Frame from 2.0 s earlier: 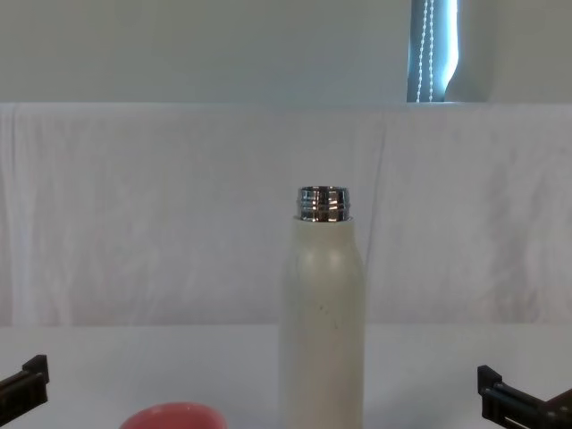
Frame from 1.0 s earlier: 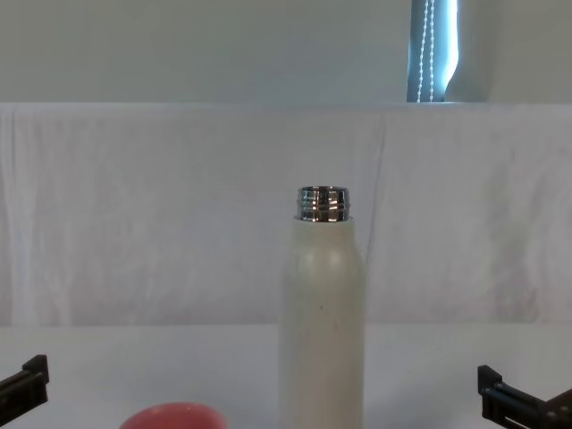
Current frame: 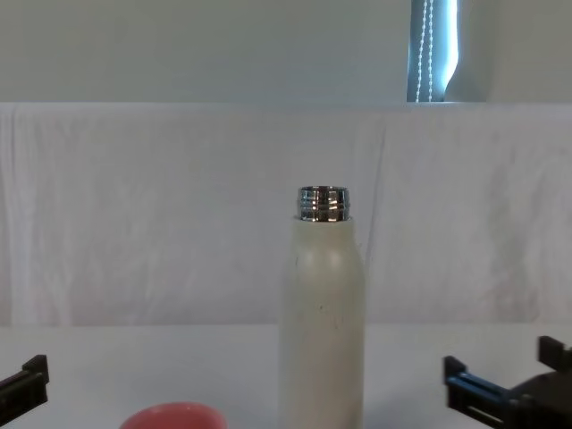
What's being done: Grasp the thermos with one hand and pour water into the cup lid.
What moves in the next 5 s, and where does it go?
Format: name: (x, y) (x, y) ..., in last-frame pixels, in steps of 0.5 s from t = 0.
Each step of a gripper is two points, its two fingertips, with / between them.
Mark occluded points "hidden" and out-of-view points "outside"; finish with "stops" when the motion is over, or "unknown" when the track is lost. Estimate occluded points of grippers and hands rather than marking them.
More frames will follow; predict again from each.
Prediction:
cream thermos with steel neck: (323, 325) (323, 325) (323, 325) (318, 324) (318, 325) (317, 325) (316, 325) (316, 324) (329, 312) (345, 298) (354, 306)
robot's right gripper: (446, 354)/(535, 339) (389, 352)/(474, 341) (350, 341)/(432, 334) (325, 335)/(406, 327) (304, 330)/(386, 321) (279, 337)/(360, 327) (272, 334)/(350, 327) (266, 339)/(340, 331) (275, 310)/(350, 299) (294, 297)/(371, 278) (318, 319)/(391, 282)

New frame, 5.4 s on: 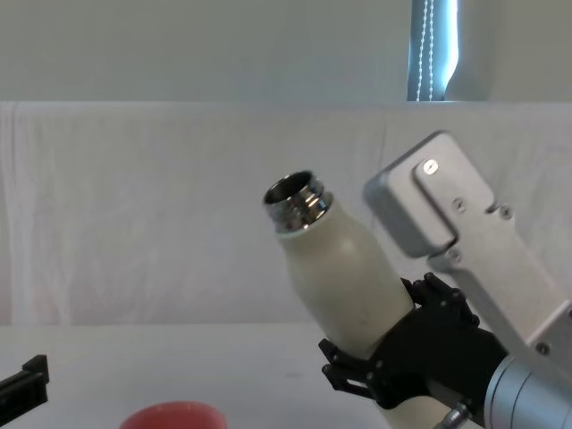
cream thermos with steel neck: (361, 312) (346, 318) (332, 323) (325, 339) (324, 357) (325, 350) (329, 340) (333, 336) (336, 331) (343, 328) (351, 330)
robot's right gripper: (322, 338)/(390, 284) (321, 357)/(376, 285) (316, 368)/(356, 285) (315, 380)/(344, 293) (318, 388)/(336, 300) (322, 378)/(334, 292) (327, 367)/(336, 282) (332, 359)/(340, 274) (335, 355)/(342, 271) (338, 356)/(347, 272) (340, 364)/(370, 281)

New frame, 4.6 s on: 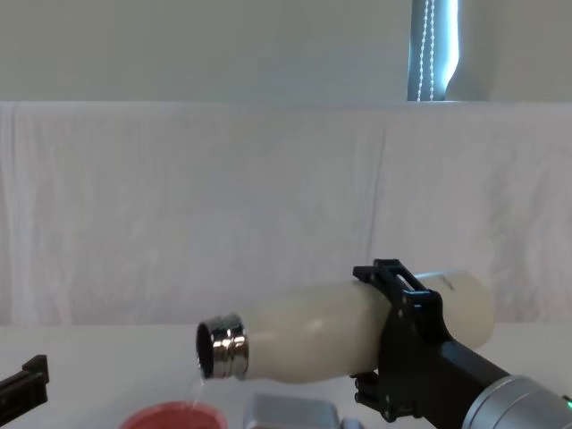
cream thermos with steel neck: (345, 328) (353, 331) (365, 339) (381, 338) (401, 329) (413, 321) (415, 314) (410, 313) stops
robot's right gripper: (339, 357)/(354, 273) (339, 366)/(372, 283) (343, 374)/(390, 296) (358, 372)/(414, 301) (366, 362)/(436, 307) (364, 353)/(440, 321) (357, 340)/(432, 321) (352, 338)/(426, 328) stops

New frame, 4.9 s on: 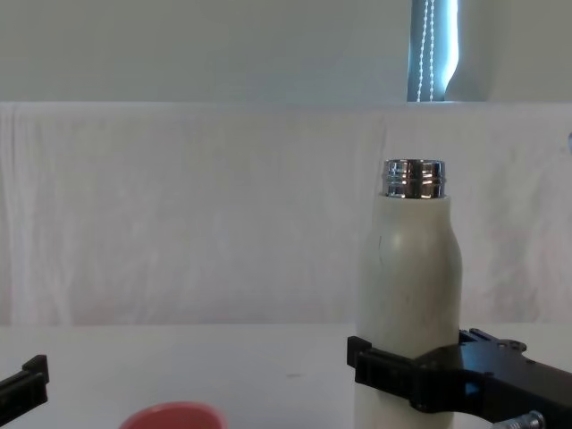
cream thermos with steel neck: (409, 312) (409, 312) (388, 309) (356, 310) (335, 311) (320, 313) (315, 320) (317, 322) stops
robot's right gripper: (351, 337)/(425, 327) (351, 337)/(425, 327) (334, 328)/(407, 317) (302, 320)/(373, 310) (285, 317)/(354, 308) (269, 317)/(338, 307) (268, 325)/(336, 317) (269, 328)/(336, 321) (270, 331)/(336, 323) (270, 336)/(340, 328) (272, 337)/(342, 328)

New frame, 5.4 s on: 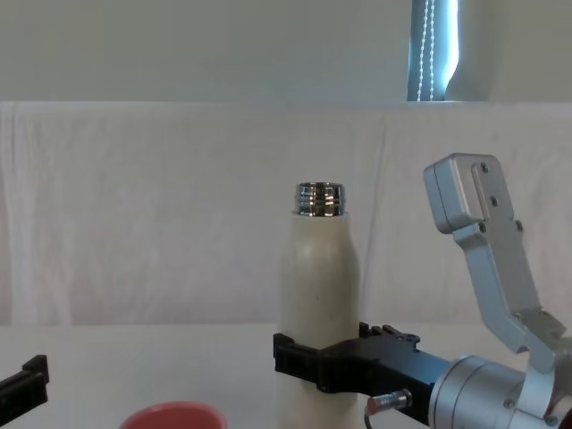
robot's right gripper: (277, 335)/(349, 325) (278, 335)/(350, 325) (278, 332)/(351, 322) (295, 331)/(369, 322) (329, 326)/(407, 315) (357, 352)/(443, 331) (383, 371)/(471, 348) (418, 384)/(507, 362) (434, 378)/(523, 357) (438, 374)/(527, 353) (437, 373)/(527, 353)

